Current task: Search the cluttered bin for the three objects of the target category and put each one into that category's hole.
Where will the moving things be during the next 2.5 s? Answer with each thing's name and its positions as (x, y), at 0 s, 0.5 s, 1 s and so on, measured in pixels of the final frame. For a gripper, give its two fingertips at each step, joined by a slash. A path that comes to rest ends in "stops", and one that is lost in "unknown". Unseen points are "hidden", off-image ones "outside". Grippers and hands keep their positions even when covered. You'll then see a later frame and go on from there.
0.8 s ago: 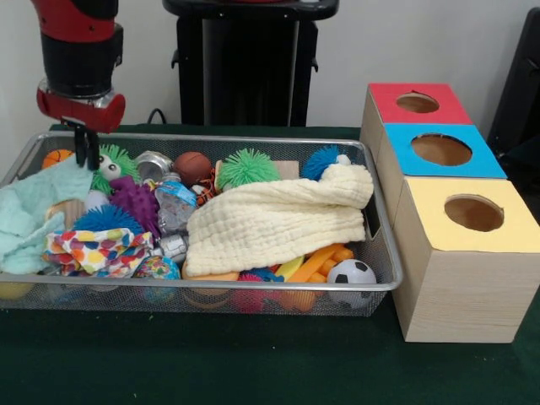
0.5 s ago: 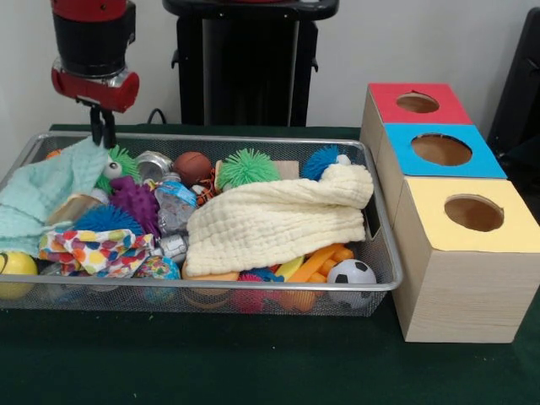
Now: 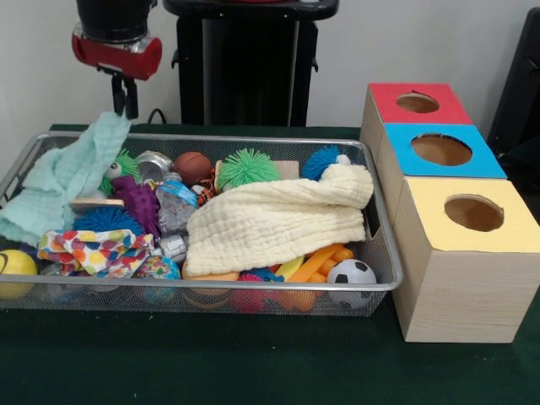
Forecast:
mint green cloth: (66, 179) (90, 154) (110, 133) (113, 134) (114, 153) (116, 170)
flat wooden block: (95, 202) (118, 200) (138, 199) (142, 202) stops
gripper: (120, 120)/(120, 120) (129, 82)/(129, 82) (122, 46)/(122, 46) (115, 53)/(115, 53) (123, 109)/(123, 109) (146, 151)/(135, 150)

